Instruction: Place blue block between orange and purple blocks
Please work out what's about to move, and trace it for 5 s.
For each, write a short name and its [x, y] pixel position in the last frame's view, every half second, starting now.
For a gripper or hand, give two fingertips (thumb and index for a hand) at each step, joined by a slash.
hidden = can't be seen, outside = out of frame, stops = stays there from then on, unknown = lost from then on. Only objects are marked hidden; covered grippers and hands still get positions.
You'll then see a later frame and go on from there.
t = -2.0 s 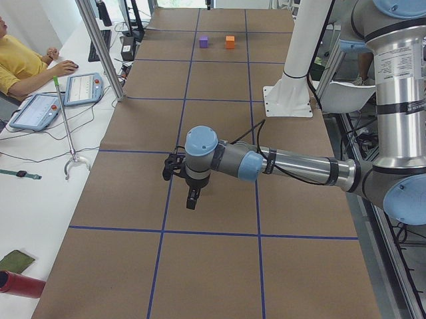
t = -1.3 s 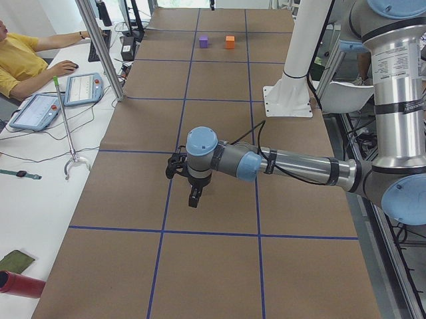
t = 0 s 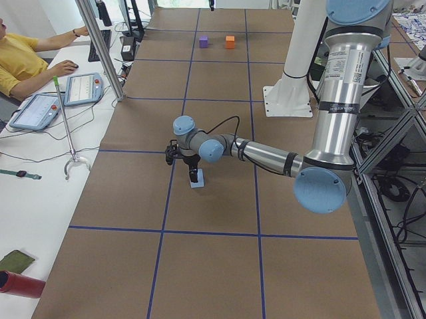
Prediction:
light blue block: [197, 178] [196, 172] [195, 166] [195, 151] [201, 103] [206, 86] [211, 72] [212, 75] stops
hand on the left: [86, 34]/[92, 31] [73, 40]/[79, 39] [59, 46]/[65, 48] [49, 51]/[55, 55] stops
hand on the right: [70, 64]/[78, 65] [63, 60]/[70, 62] [57, 56]/[63, 59] [52, 53]/[57, 57] stops
robot's left gripper: [196, 182]/[196, 166] [197, 184]/[197, 169] [197, 187]/[198, 174] [192, 160]/[193, 150] [202, 109]/[203, 101] [208, 81]/[209, 75] [211, 78]/[212, 73] [213, 81]/[215, 74] [210, 70]/[211, 61] [202, 70]/[203, 60] [192, 91]/[194, 79]
robot's right gripper: [213, 12]/[212, 8] [214, 12]/[212, 8] [214, 13]/[212, 9] [214, 13]/[212, 9] [213, 13]/[211, 10] [212, 13]/[210, 10] [213, 14]/[210, 10] [213, 15]/[211, 12] [213, 16]/[210, 13] [209, 21]/[208, 17] [205, 44]/[206, 40]

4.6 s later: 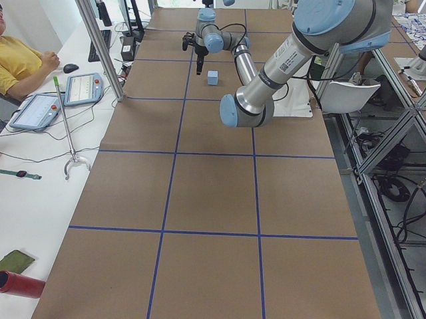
light blue block: [212, 78] [212, 78] [212, 78] [212, 78] [212, 78] [213, 71] [214, 58] [216, 44] [216, 37] stops
robot's left gripper: [198, 75]/[200, 64] [191, 95]/[193, 83] [189, 100]/[191, 88] stops
robot's right gripper: [208, 25]/[208, 22] [205, 52]/[207, 48] [209, 70]/[210, 64] [211, 76]/[212, 69] [210, 81]/[212, 74] [211, 82]/[211, 77] [210, 65]/[211, 61] [214, 45]/[214, 41] [216, 40]/[216, 37] [216, 41]/[217, 38] [216, 44]/[216, 40]

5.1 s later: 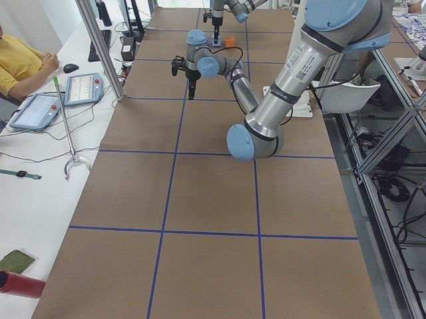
hand on the left: [49, 54]/[55, 56] [48, 53]/[55, 56] [48, 53]/[55, 56] [48, 53]/[55, 56] [48, 53]/[55, 56] [48, 54]/[55, 56] [48, 54]/[55, 56] [47, 55]/[52, 58] [44, 56]/[49, 61] [42, 58]/[45, 64] [44, 59]/[47, 65]
hand on the right: [51, 54]/[57, 57] [51, 54]/[56, 57] [51, 54]/[56, 57] [51, 55]/[56, 57] [51, 55]/[56, 57] [51, 55]/[56, 57] [51, 56]/[57, 58] [52, 60]/[57, 64] [54, 68]/[59, 76] [55, 76]/[60, 88] [51, 74]/[56, 83]
robot's left gripper: [191, 100]/[192, 88] [191, 100]/[192, 87] [191, 99]/[192, 87] [192, 100]/[193, 88] [199, 125]/[202, 112] [187, 156]/[195, 142] [178, 191]/[188, 171] [180, 201]/[188, 180] stops
robot's right gripper: [216, 44]/[216, 40] [217, 46]/[217, 42] [217, 46]/[217, 40] [214, 35]/[215, 30] [212, 19]/[213, 15] [212, 8]/[212, 4] [211, 11]/[211, 7] stops

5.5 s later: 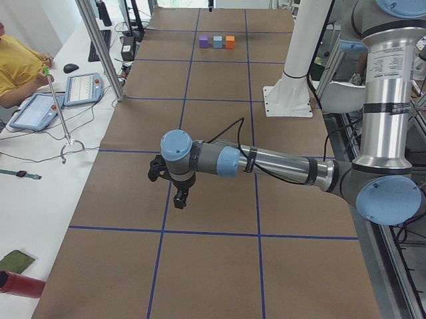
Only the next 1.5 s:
green-handled metal reacher tool: [61, 117] [55, 87] [49, 57] [45, 33]

